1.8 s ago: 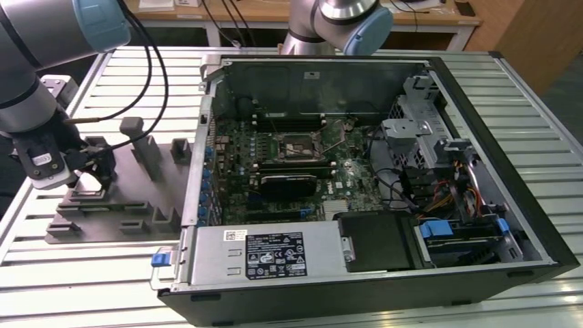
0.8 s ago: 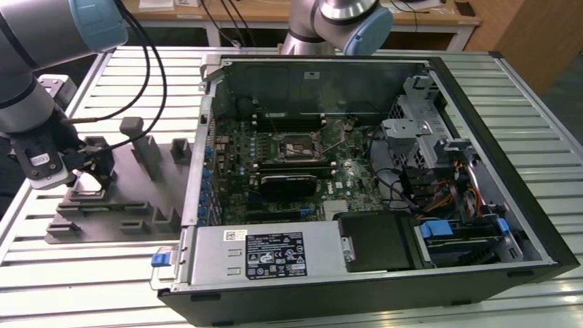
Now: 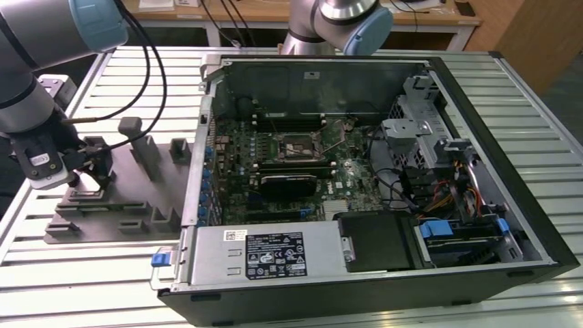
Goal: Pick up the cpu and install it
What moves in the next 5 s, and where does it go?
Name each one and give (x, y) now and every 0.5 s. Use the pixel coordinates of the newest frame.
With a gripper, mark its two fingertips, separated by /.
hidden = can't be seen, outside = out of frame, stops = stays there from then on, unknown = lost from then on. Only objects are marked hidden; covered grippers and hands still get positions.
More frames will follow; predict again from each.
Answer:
silver square CPU: (88, 186) (88, 185) (87, 183) (86, 182) (85, 180) (82, 176) (79, 172) (75, 169) (72, 166) (70, 162) (67, 159)
gripper: (107, 186)/(81, 185) (106, 186)/(81, 185) (106, 185)/(80, 185) (104, 183)/(79, 182) (102, 180)/(76, 180) (100, 177)/(74, 177) (98, 174)/(71, 174) (94, 169)/(67, 169) (92, 166)/(64, 166) (90, 163)/(61, 163) (87, 160)/(59, 160)

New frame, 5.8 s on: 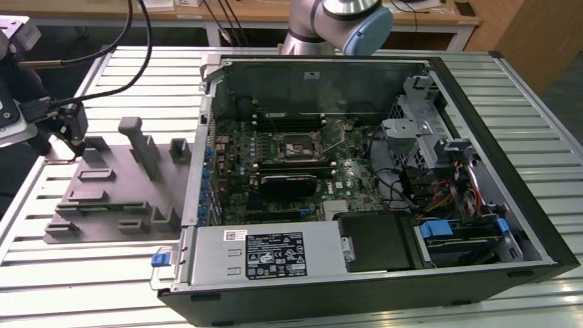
silver square CPU: (63, 153) (60, 150) (57, 147) (54, 144) (50, 141) (47, 137) (45, 134) (42, 131) (40, 128) (37, 125) (34, 121)
gripper: (83, 155)/(54, 155) (81, 152)/(51, 151) (78, 148)/(49, 148) (76, 145)/(46, 145) (73, 142)/(43, 141) (71, 139)/(40, 138) (69, 136)/(38, 135) (67, 133)/(35, 132) (65, 130)/(33, 129) (63, 127)/(30, 126) (61, 123)/(28, 123)

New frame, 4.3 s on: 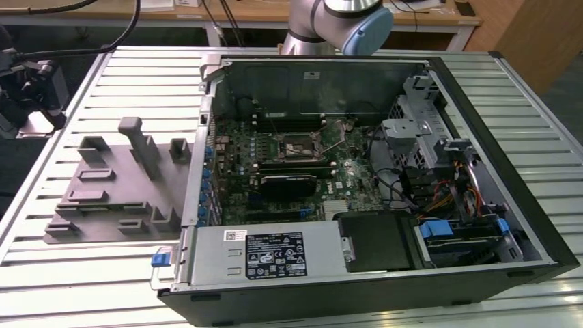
silver square CPU: (38, 127) (35, 123) (32, 120) (29, 116) (27, 112) (24, 108) (22, 105) (19, 101) (17, 98) stops
gripper: (64, 128)/(31, 127) (61, 125)/(29, 124) (59, 121)/(26, 121) (57, 118)/(23, 117) (54, 114)/(20, 113) (52, 110)/(17, 109) (49, 106)/(14, 105) (46, 102)/(11, 101) (44, 98)/(8, 97) stops

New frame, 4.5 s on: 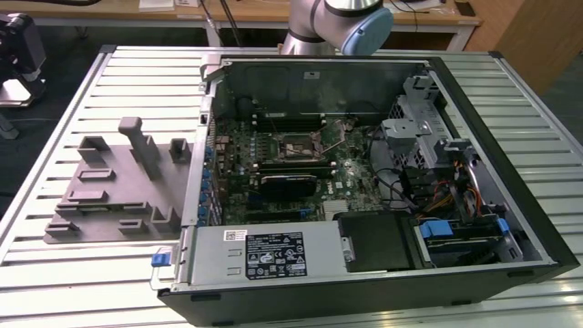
silver square CPU: (15, 95) (18, 95) (22, 94) (26, 94) (31, 94) (37, 93) (43, 92) (49, 92) (55, 91) (62, 91) (68, 91)
gripper: (43, 97)/(8, 97) (45, 97)/(9, 96) (48, 97)/(13, 96) (53, 97)/(18, 96) (58, 97)/(23, 96) (64, 96)/(29, 96) (70, 96)/(35, 95) (76, 96)/(41, 95) (82, 95)/(47, 95) (88, 95)/(53, 94) (93, 95)/(59, 94)

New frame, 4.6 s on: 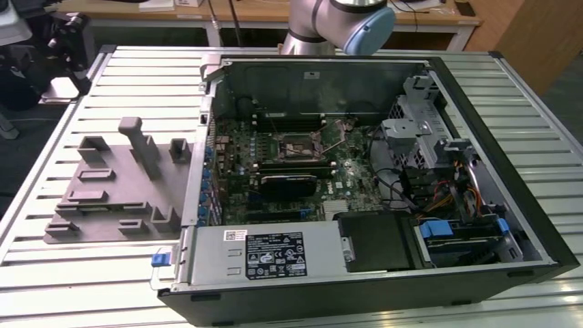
silver square CPU: (63, 91) (69, 91) (75, 90) (81, 90) (87, 89) (93, 88) (99, 87) (105, 87) (111, 87) (118, 86) (124, 86)
gripper: (89, 95)/(54, 94) (94, 95)/(60, 94) (100, 94)/(66, 94) (105, 94)/(71, 93) (110, 94)/(76, 93) (115, 93)/(82, 92) (122, 93)/(88, 92) (128, 93)/(94, 92) (134, 92)/(100, 91) (140, 92)/(107, 91) (147, 91)/(114, 90)

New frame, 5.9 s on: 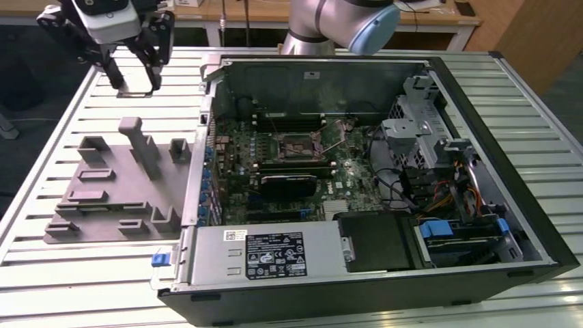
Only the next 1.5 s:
silver square CPU: (137, 85) (144, 84) (151, 83) (158, 82)
gripper: (159, 90)/(126, 89) (166, 90)/(133, 89) (172, 89)/(140, 88) (179, 89)/(146, 88)

